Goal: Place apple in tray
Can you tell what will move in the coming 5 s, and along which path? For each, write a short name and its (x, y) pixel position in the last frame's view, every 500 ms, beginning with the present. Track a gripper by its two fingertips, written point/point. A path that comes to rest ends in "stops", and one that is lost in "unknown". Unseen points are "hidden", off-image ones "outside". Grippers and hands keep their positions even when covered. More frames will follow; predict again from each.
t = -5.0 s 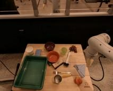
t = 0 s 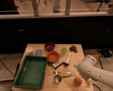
robot gripper: (89, 86)/(79, 76) (89, 86)/(78, 76) (88, 86)/(78, 76) (88, 86)/(78, 76) (88, 86)/(78, 76) (88, 86)/(77, 76) (88, 86)/(77, 76) (87, 86)/(77, 76) stops

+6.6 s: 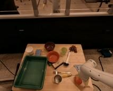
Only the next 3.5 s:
red-orange apple: (78, 81) (79, 80) (80, 79) (79, 77) (78, 75) (78, 73) (77, 71) (76, 70)
robot gripper: (86, 86)/(77, 77) (85, 84)/(77, 77) (83, 83)/(77, 77) (83, 80)/(76, 75) (82, 78)/(75, 73) (81, 76)/(75, 70) (81, 74)/(74, 68) (80, 72)/(73, 67)

